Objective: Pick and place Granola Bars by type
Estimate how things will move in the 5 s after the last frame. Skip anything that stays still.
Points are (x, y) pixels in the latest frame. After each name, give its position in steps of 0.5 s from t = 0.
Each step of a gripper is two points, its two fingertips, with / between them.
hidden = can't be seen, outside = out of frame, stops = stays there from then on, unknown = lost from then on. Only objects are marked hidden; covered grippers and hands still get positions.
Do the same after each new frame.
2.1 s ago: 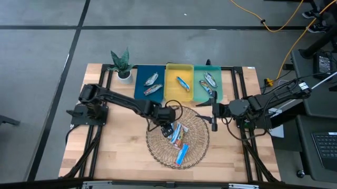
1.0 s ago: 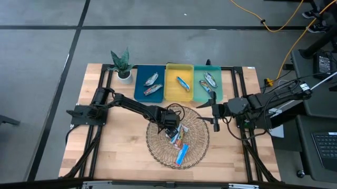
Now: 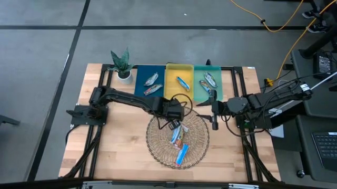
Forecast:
blue and silver granola bar: hidden hidden (162, 93) (164, 97) (164, 100) (163, 100) (163, 99) (163, 100) (163, 101) (171, 96) (183, 83)
robot's left gripper: (172, 113)/(172, 113) (165, 91)/(166, 92) (162, 99)/(162, 100) (165, 104)/(165, 105) (165, 106)/(165, 107) (163, 102)/(163, 103) (163, 102)/(163, 103) (165, 102)/(165, 103) (165, 102)/(165, 105) (159, 96)/(159, 104) (157, 98)/(157, 106)
robot's right gripper: (196, 115)/(196, 106) (194, 107)/(195, 99) (188, 100)/(189, 91) (173, 102)/(172, 90) (162, 104)/(161, 93) (163, 105)/(162, 96) (163, 103)/(161, 96) (162, 101)/(162, 98) (162, 101)/(162, 99) (165, 99)/(165, 98) (179, 82)/(180, 82)

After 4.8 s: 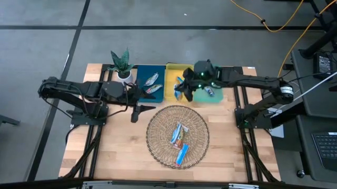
blue and silver granola bar: (178, 92) (187, 74) (184, 80) (182, 86) (180, 88) (173, 91) stops
robot's left gripper: (156, 98)/(156, 107) (157, 96)/(158, 104) (159, 96)/(161, 103) (161, 95)/(162, 103) (161, 96)/(162, 103) (159, 97)/(161, 105) (158, 108)/(159, 115) (165, 119)/(165, 125) (173, 122)/(174, 128) (169, 128)/(173, 133) (174, 129)/(179, 136)
robot's right gripper: (175, 90)/(175, 89) (186, 69)/(186, 68) (182, 78)/(182, 78) (178, 86)/(178, 86) (178, 88)/(179, 86) (175, 83)/(178, 78) (184, 87)/(187, 81) (191, 120)/(192, 112) (201, 129)/(199, 120) (211, 126)/(207, 118) (212, 125)/(208, 117)

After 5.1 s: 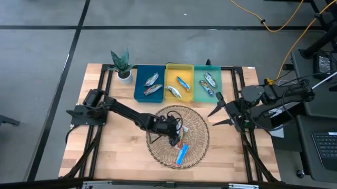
blue and silver granola bar: (176, 133) (175, 133) (173, 133) (173, 134) (174, 133) (175, 133) (173, 118) (170, 96) (171, 81) (175, 75) (178, 76)
robot's left gripper: (175, 129)/(180, 135) (178, 129)/(182, 135) (175, 130)/(178, 134) (176, 133)/(177, 134) (179, 134)/(180, 134) (179, 132)/(180, 132) (178, 113)/(179, 114) (177, 90)/(178, 91) (174, 75)/(175, 76) (178, 74)/(178, 75) (182, 76)/(182, 76)
robot's right gripper: (213, 126)/(208, 118) (213, 126)/(208, 118) (211, 122)/(207, 114) (214, 121)/(210, 114) (217, 112)/(216, 105) (214, 119)/(212, 113) (211, 113)/(210, 106) (210, 113)/(210, 108) (210, 109)/(210, 109) stops

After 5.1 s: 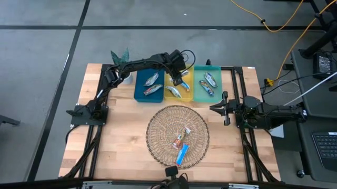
robot's left gripper: (182, 75)/(182, 76) (181, 79)/(181, 80) (179, 80)/(179, 81) (177, 77)/(178, 81) (188, 70)/(189, 77) (195, 85)/(194, 92) (197, 96)/(196, 104) (201, 113)/(200, 122) (192, 125)/(194, 134) (183, 134)/(185, 142) (180, 134)/(183, 144)

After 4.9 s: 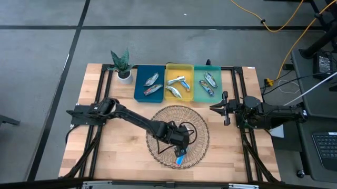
red and brown granola bar: hidden hidden hidden (185, 138) (188, 137) (192, 129) (191, 110) (185, 86) (174, 69) (162, 50) (157, 57)
robot's left gripper: (181, 136)/(184, 145) (178, 133)/(182, 142) (179, 136)/(183, 144) (180, 138)/(182, 141) (182, 136)/(183, 138) (190, 128)/(191, 131) (187, 110)/(188, 113) (177, 86)/(178, 89) (168, 70)/(169, 73) (157, 52)/(157, 53) (153, 59)/(153, 59)

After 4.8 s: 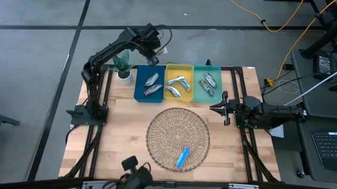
red and brown granola bar: (157, 54) (155, 61) (152, 68) (149, 71) (148, 75) stops
robot's left gripper: (154, 55)/(154, 56) (153, 61)/(153, 62) (150, 69)/(150, 69) (146, 73)/(146, 73) (145, 73)/(146, 75) (150, 72)/(152, 76) (162, 76)/(163, 80) (171, 84)/(172, 89) (181, 103)/(181, 108) (185, 135)/(184, 142) (185, 146)/(184, 153)

